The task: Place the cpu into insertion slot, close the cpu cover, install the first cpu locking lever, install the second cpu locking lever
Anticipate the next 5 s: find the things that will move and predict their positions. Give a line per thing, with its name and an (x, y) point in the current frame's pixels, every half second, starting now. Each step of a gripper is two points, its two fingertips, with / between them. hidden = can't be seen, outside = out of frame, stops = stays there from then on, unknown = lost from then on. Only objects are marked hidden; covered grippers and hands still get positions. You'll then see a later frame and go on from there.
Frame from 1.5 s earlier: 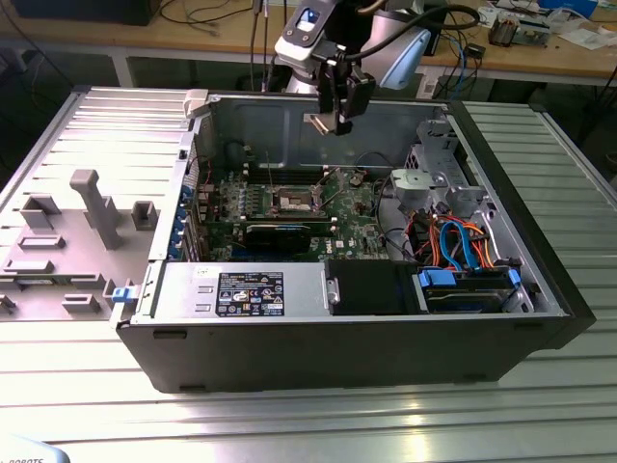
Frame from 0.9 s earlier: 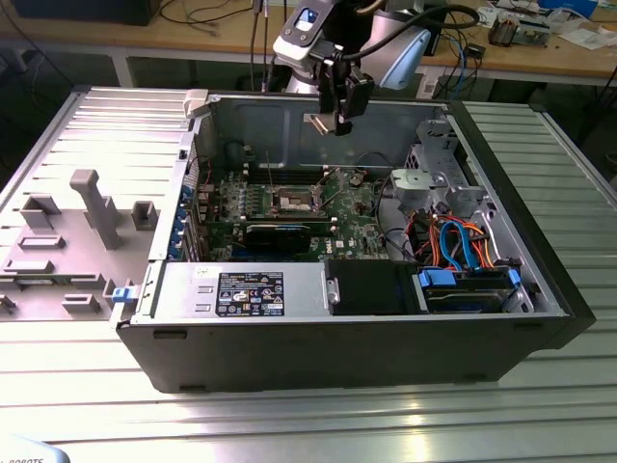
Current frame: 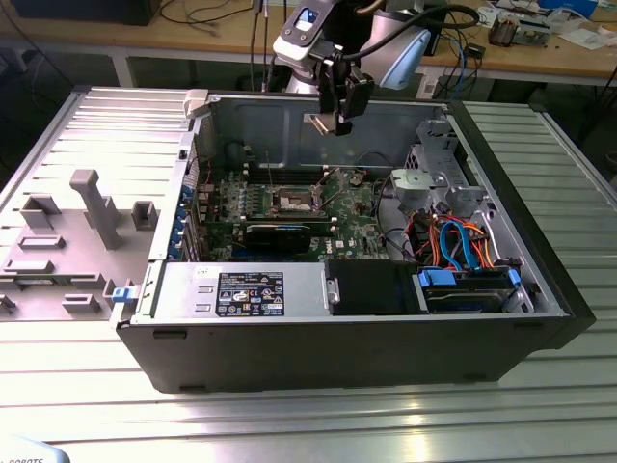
silver CPU chip: (328, 123) (327, 124) (326, 125) (325, 126) (324, 127) (323, 128) (321, 129) (318, 130) (315, 131) stops
gripper: (340, 133)/(327, 116) (339, 134)/(327, 117) (335, 138)/(325, 120) (333, 140)/(324, 122) (331, 141)/(323, 123) (331, 141)/(322, 123) (326, 141)/(318, 123) (321, 142)/(314, 124) stops

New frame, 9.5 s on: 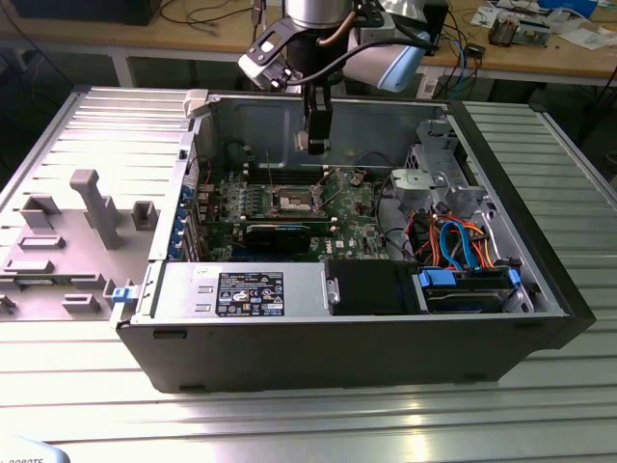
silver CPU chip: (312, 142) (310, 147) (308, 151) (307, 154) (307, 155) (307, 157) (307, 159) (306, 160) (306, 162) (304, 164) (303, 167)
gripper: (315, 153)/(312, 134) (312, 159)/(310, 141) (309, 164)/(307, 146) (309, 166)/(307, 148) (309, 167)/(307, 148) (309, 167)/(307, 149) (308, 170)/(307, 151) (308, 172)/(306, 153) (308, 173)/(306, 155) stops

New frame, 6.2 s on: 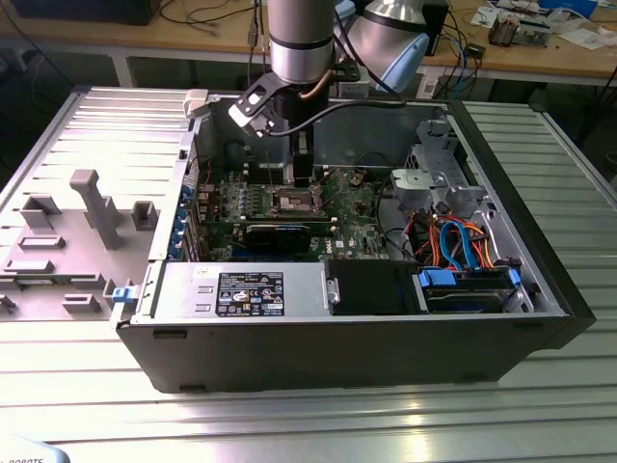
silver CPU chip: (300, 175) (299, 175) (299, 175) (299, 177) (298, 181) (298, 188) (297, 193) (295, 197) stops
gripper: (301, 186)/(300, 167) (301, 186)/(300, 167) (301, 186)/(300, 167) (301, 188)/(299, 170) (300, 194)/(299, 175) (300, 199)/(299, 181) (298, 206)/(297, 187) (297, 209)/(295, 191) stops

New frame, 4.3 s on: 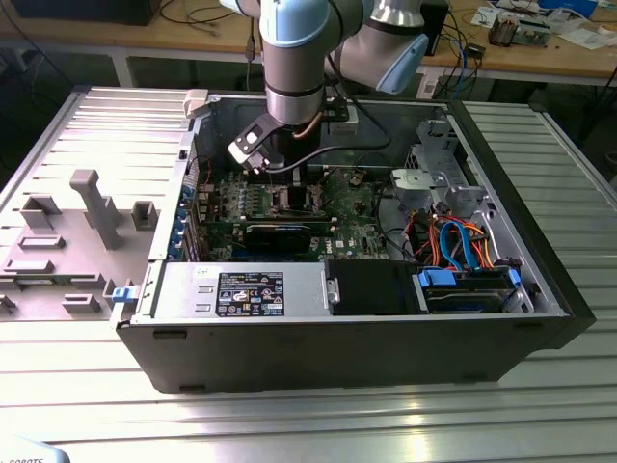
gripper: (296, 211)/(295, 193) (296, 212)/(295, 193) (296, 212)/(295, 193) (296, 212)/(295, 193) (296, 213)/(295, 191) (296, 212)/(295, 190) (297, 206)/(296, 187) (296, 198)/(296, 196) stops

